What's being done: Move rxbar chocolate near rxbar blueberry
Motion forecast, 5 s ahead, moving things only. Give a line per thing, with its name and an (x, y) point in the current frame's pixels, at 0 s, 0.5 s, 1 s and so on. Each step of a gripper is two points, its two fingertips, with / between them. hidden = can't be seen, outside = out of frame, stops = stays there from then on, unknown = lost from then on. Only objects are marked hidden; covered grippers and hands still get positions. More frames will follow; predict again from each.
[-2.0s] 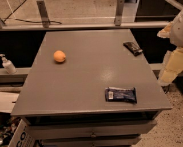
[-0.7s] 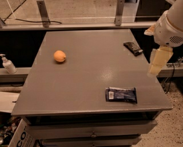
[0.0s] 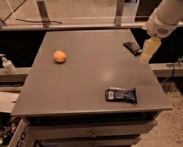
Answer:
robot gripper: (144, 62)/(142, 28) (139, 60)/(142, 27) (138, 60)/(142, 27) (136, 58)/(143, 28) (133, 54)/(145, 28) (131, 52)/(147, 31) (128, 50)/(149, 32) (125, 49)/(147, 34) (124, 50)/(146, 36) (123, 52)/(146, 38) (125, 52)/(143, 41)

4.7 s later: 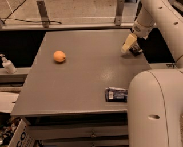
black rxbar chocolate bar: (133, 49) (133, 49) (133, 49) (133, 48) (130, 49) (126, 51) (127, 53) (128, 57) (131, 63) (133, 69) (131, 73)
robot gripper: (123, 52)/(145, 38) (126, 51)/(141, 42) (128, 51)/(138, 45) (130, 49)/(135, 47) (127, 51)/(131, 48) (124, 54)/(128, 50) (125, 56)/(129, 52) (128, 60)/(130, 56) (131, 67)/(133, 62) (133, 73)/(135, 68) (131, 76)/(133, 71)

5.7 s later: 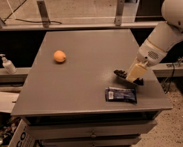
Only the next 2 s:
black rxbar chocolate bar: (129, 78) (127, 80) (125, 81) (124, 82) (124, 82)
robot gripper: (129, 82)/(130, 75) (128, 83)/(130, 72) (127, 85)/(129, 69) (129, 84)/(132, 64) (136, 77)/(140, 55)

